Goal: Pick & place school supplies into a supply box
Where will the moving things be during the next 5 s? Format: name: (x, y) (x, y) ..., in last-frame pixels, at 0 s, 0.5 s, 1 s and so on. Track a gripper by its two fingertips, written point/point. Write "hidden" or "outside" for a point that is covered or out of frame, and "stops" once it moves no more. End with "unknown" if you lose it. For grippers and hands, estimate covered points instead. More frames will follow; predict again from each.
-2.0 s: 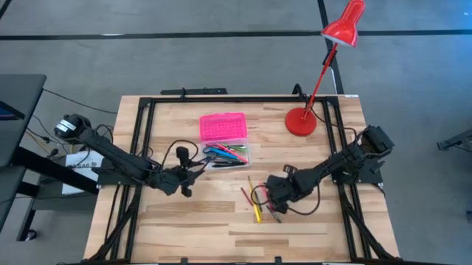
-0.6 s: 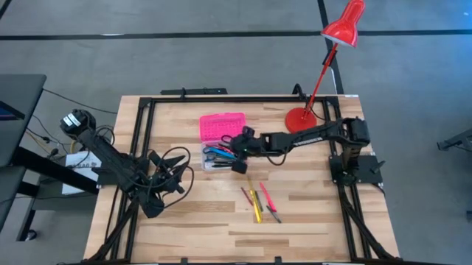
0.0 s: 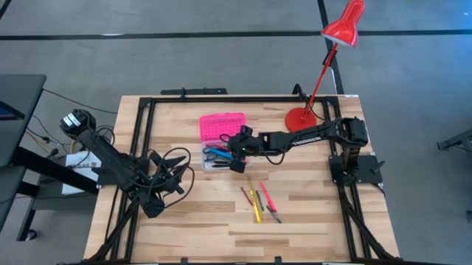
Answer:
robot's left gripper: (186, 157)/(190, 162) (194, 177)/(194, 183) (205, 194)/(203, 201) (232, 205)/(228, 211) (248, 196)/(244, 201) (247, 192)/(244, 197) (249, 191)/(246, 196) (241, 194)/(240, 194) (231, 191)/(230, 193) (225, 188)/(225, 189) (222, 177)/(222, 177)
robot's right gripper: (228, 151)/(229, 147) (230, 155)/(231, 150) (249, 162)/(250, 157) (269, 177)/(269, 171) (272, 184)/(272, 178) stops

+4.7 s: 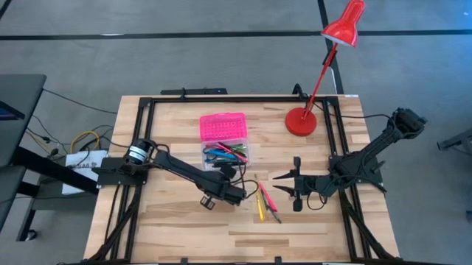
pink pen: (268, 197) (268, 197) (268, 197) (268, 197) (268, 197) (268, 197) (268, 197) (268, 197) (269, 196) (272, 193) (274, 187)
robot's left gripper: (221, 185)/(221, 185) (222, 165)/(222, 166) (222, 148)/(221, 148) (222, 145)/(221, 149) (216, 143)/(215, 149) (196, 156)/(194, 164) (194, 162)/(193, 170) stops
robot's right gripper: (273, 186)/(273, 180) (273, 186)/(273, 180) (273, 185)/(273, 180) (273, 185)/(273, 179) (274, 185)/(274, 179) (273, 185)/(274, 179) (266, 190)/(267, 185) (266, 195)/(268, 191) (268, 199)/(270, 194) (274, 191)/(274, 190) (278, 185)/(278, 185)

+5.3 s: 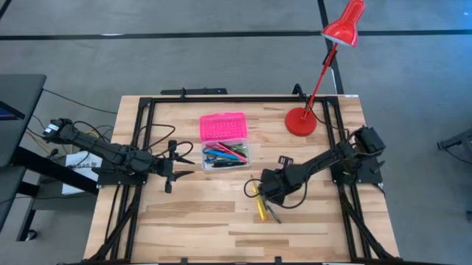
pink pen: (271, 183) (249, 161) (231, 151) (228, 150) (228, 151) stops
robot's left gripper: (195, 164)/(195, 171) (195, 164)/(195, 171) (195, 164)/(195, 171) (195, 164)/(195, 171) (195, 164)/(194, 171) (195, 182)/(192, 189) (205, 189)/(202, 195) (211, 188)/(208, 194) (214, 180)/(212, 186) (215, 175)/(213, 182) (215, 175)/(213, 182)
robot's right gripper: (276, 178)/(276, 177) (250, 157)/(250, 157) (236, 148)/(236, 147) (233, 149)/(234, 148) (232, 151)/(233, 148) (235, 155)/(237, 149) (259, 182)/(261, 177) (271, 207)/(273, 201) (273, 216)/(276, 211) (275, 216)/(278, 212) (277, 208)/(277, 207)

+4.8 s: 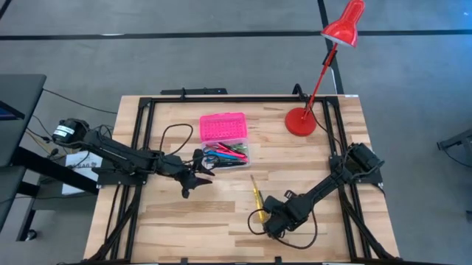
robot's left gripper: (215, 175)/(213, 182) (213, 171)/(211, 177) (205, 162)/(204, 169) (194, 159)/(194, 165) (194, 159)/(194, 166) (206, 177)/(204, 184) (231, 188)/(228, 194) (256, 184)/(252, 189) (257, 178)/(252, 182) (255, 181)/(250, 185) (250, 185)/(249, 187)
robot's right gripper: (277, 212)/(277, 212) (277, 194)/(277, 193) (267, 165)/(267, 165) (236, 159)/(236, 158) (233, 152)/(234, 150) (246, 155)/(249, 147) (274, 174)/(278, 168) (283, 190)/(287, 185) (283, 195)/(287, 190) stops

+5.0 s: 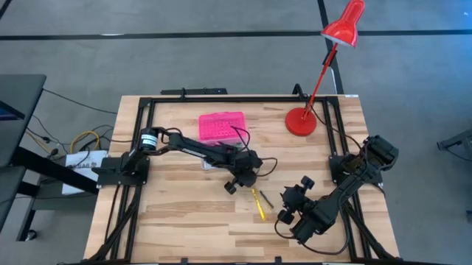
grey crayon: (266, 199) (277, 189) (286, 181) (294, 172) (301, 164) (308, 157) (313, 151) (318, 146) (321, 143) stops
tan wooden pencil: (259, 194) (265, 194) (252, 190) (239, 187) (233, 186) (237, 188) (235, 189) (235, 188) (239, 188) (244, 186) (246, 182)
robot's left gripper: (250, 185)/(249, 187) (246, 184)/(246, 185) (245, 183)/(245, 184) (214, 178)/(214, 178) (219, 179)/(219, 179) (223, 179)/(223, 179) (220, 184)/(220, 184) (223, 181)/(221, 184) (224, 181)/(224, 182) (230, 180)/(230, 180) (234, 176)/(234, 176)

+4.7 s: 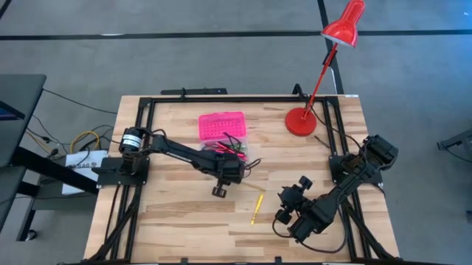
robot's left gripper: (232, 178)/(232, 178) (236, 174)/(236, 175) (237, 174)/(237, 174) (238, 172)/(237, 176) (238, 172)/(237, 177) (237, 174)/(236, 178) (235, 176)/(235, 181) (234, 175)/(234, 180) (234, 178)/(234, 183) (233, 179)/(233, 184) (231, 183)/(231, 188)

